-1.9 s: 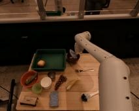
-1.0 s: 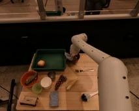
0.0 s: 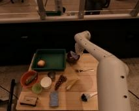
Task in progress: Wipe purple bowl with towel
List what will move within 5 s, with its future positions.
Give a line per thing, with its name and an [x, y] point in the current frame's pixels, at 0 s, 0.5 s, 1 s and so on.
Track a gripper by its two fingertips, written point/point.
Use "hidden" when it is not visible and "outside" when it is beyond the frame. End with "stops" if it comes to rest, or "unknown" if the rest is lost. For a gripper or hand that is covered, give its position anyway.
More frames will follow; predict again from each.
blue-gray towel: [74, 56] [71, 55] [69, 56] [71, 58] [74, 56] [72, 55] [70, 55] [71, 56] [73, 57] [72, 56] [69, 55]
robot's right gripper: [78, 55]/[77, 54] [75, 54]/[74, 53] [72, 55]/[71, 55] [73, 57]/[72, 57] [77, 56]/[77, 55] [76, 53]/[76, 53] [73, 54]/[72, 54] [73, 57]/[72, 56] [76, 57]/[76, 57] [76, 54]/[75, 54] [72, 55]/[71, 54]

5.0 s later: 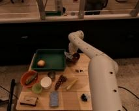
blue-gray towel: [69, 55] [70, 58] [73, 58] [72, 56] [72, 55] stops
robot's right gripper: [72, 55]/[71, 54] [71, 58]/[70, 57] [76, 58]/[75, 57] [77, 55]/[76, 54] [75, 54]/[74, 53] stops

